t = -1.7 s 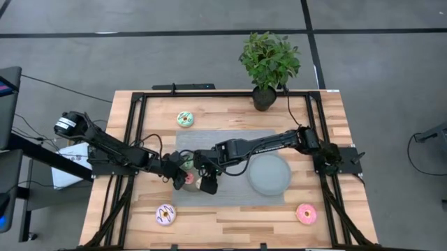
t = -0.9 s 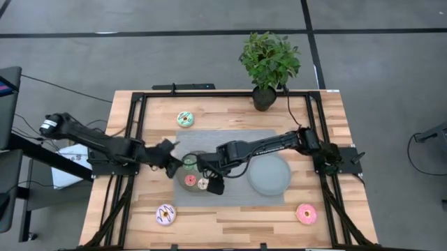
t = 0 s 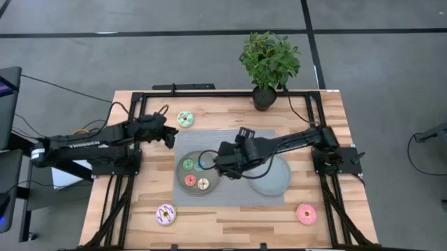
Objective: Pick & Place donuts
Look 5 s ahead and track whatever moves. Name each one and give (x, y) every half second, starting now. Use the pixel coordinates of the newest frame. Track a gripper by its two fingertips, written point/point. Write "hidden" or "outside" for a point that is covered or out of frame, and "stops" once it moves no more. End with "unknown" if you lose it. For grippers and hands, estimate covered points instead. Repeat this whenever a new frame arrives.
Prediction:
robot's left gripper: (177, 129)/(178, 130) (185, 120)/(186, 121) (191, 115)/(193, 116) (180, 115)/(182, 117) (179, 114)/(182, 116) (178, 112)/(185, 117) (179, 111)/(186, 115) (180, 111)/(187, 115) (180, 116)/(187, 119) (180, 118)/(187, 120) (183, 115)/(185, 117)
robot's right gripper: (233, 154)/(236, 143) (253, 156)/(259, 146) (273, 152)/(280, 144) (282, 149)/(289, 142) (283, 147)/(290, 141) (285, 144)/(292, 137) (294, 140)/(298, 132) (283, 147)/(287, 139) (281, 144)/(283, 137) stops

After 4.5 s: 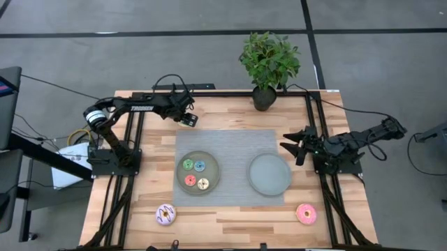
large mint green donut: (185, 119) (185, 119) (185, 119) (185, 119) (185, 119) (189, 120) (206, 127) (223, 133) (236, 141) (240, 145) (243, 153)
robot's left gripper: (180, 118)/(187, 120) (183, 115)/(185, 117) (182, 116)/(185, 118) (182, 114)/(187, 117) (181, 116)/(187, 119) (184, 117)/(187, 119) (190, 117)/(192, 118) (215, 123)/(216, 125) (235, 134)/(235, 136) (237, 138)/(238, 140) (241, 148)/(242, 151)
robot's right gripper: (280, 143)/(283, 136) (280, 143)/(283, 136) (280, 143)/(283, 136) (280, 143)/(283, 136) (280, 143)/(283, 135) (280, 142)/(283, 135) (280, 142)/(283, 135) (280, 143)/(283, 136) (280, 139)/(282, 135) (272, 144)/(273, 142) (259, 150)/(260, 147)

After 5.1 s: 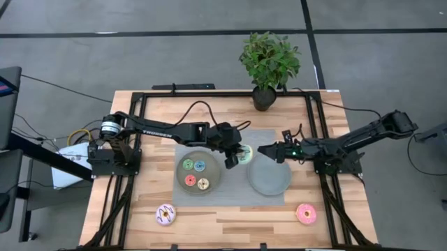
large mint green donut: (243, 154) (242, 152) (241, 151) (244, 153) (257, 157) (269, 160) (281, 164) (286, 166) stops
robot's left gripper: (242, 147)/(243, 150) (243, 144)/(243, 146) (241, 145)/(242, 147) (241, 147)/(243, 151) (234, 139)/(236, 146) (231, 138)/(234, 145) stops
robot's right gripper: (257, 150)/(259, 148) (246, 153)/(247, 151) (244, 152)/(246, 151) (245, 153)/(246, 153) (259, 162)/(260, 161) (276, 169)/(277, 167) (282, 165)/(283, 164) (290, 168)/(292, 166) stops

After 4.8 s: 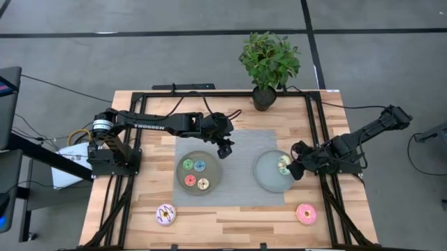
large pink donut: (306, 214) (306, 214) (306, 214) (306, 214) (306, 214) (306, 214) (306, 214) (306, 214) (304, 213) (299, 212) (291, 211)
robot's left gripper: (231, 135)/(234, 142) (231, 134)/(234, 141) (234, 133)/(237, 140) (234, 133)/(237, 140) (222, 136)/(224, 143) stops
robot's right gripper: (287, 167)/(289, 165) (290, 171)/(293, 169) (294, 181)/(299, 176) (296, 185)/(299, 181) (313, 204)/(316, 201) (310, 216)/(315, 213) (309, 212)/(314, 210) (311, 213)/(315, 210) (309, 211)/(313, 208) (304, 210)/(306, 208) (293, 210)/(295, 208)

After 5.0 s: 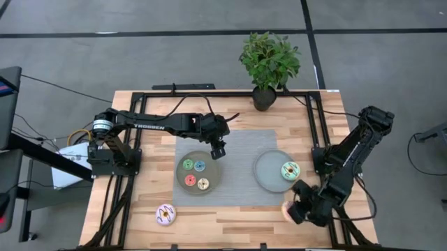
large pink donut: (291, 211) (269, 167) (270, 163) (272, 160) hidden hidden hidden (272, 162) stops
robot's left gripper: (223, 135)/(225, 142) (222, 137)/(224, 144) (222, 137)/(224, 145) (222, 137)/(224, 144) (222, 137)/(225, 144) (222, 137)/(225, 144) (222, 137)/(224, 144) (217, 139)/(219, 146) (222, 142)/(224, 149) (216, 130)/(218, 137) (180, 141)/(184, 147)
robot's right gripper: (293, 210)/(295, 208) (275, 170)/(277, 168) (273, 156)/(275, 154) (274, 158)/(275, 155) (276, 159)/(277, 157) (275, 160)/(278, 156) (272, 161)/(277, 154) (273, 158)/(277, 151) (271, 145)/(274, 140) (269, 143)/(270, 138) (276, 140)/(276, 135)

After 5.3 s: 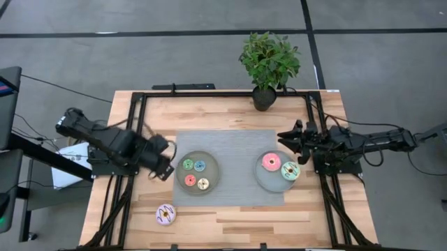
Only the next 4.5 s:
large lavender donut: (166, 214) (166, 214) hidden hidden hidden hidden (209, 172) (224, 165) (249, 154) (255, 147)
robot's left gripper: (159, 159)/(165, 164) (158, 190)/(164, 193) (156, 204)/(163, 209) (157, 205)/(162, 211) (160, 207)/(165, 212) (165, 207)/(167, 209) (191, 181)/(193, 183) (228, 156)/(229, 159) (251, 145)/(252, 149) (253, 138)/(254, 141)
robot's right gripper: (277, 139)/(277, 135) (277, 140)/(276, 136) (277, 140)/(276, 136) (277, 140)/(276, 136) (277, 140)/(276, 136) (277, 140)/(276, 136) (274, 143)/(274, 139) (269, 148)/(268, 145) (268, 149)/(265, 146) (262, 147)/(261, 146)

